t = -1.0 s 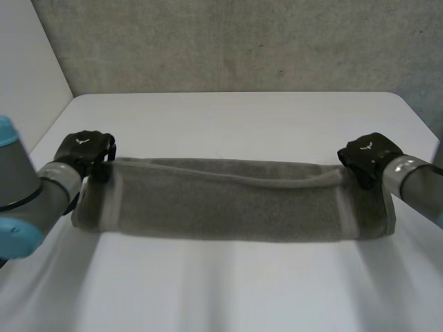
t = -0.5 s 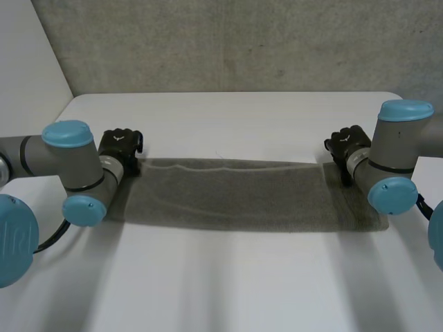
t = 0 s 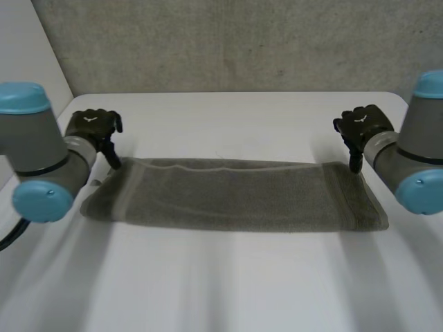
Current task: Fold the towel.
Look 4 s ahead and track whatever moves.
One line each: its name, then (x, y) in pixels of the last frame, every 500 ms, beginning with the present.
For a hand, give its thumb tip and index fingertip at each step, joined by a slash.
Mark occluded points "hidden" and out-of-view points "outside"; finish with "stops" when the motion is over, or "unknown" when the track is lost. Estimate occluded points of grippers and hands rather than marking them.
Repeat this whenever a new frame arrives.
gray towel: (235, 195) (235, 195) (241, 194) (228, 197) (227, 199) (230, 202) (228, 206) (220, 211) (217, 213)
left hand: (117, 167)/(120, 130) (111, 194)/(109, 145) (113, 203)/(112, 145) (114, 207)/(112, 143) (119, 207)/(117, 141) (126, 206)/(125, 139) (142, 208)/(144, 140) (174, 213)/(179, 145) (186, 200)/(192, 131)
right hand: (355, 171)/(337, 129) (374, 222)/(356, 183) (384, 216)/(372, 194) (243, 185)/(226, 162) (240, 188)/(225, 160) (272, 199)/(259, 166) (283, 209)/(268, 168) (264, 216)/(239, 165) (262, 200)/(238, 139)

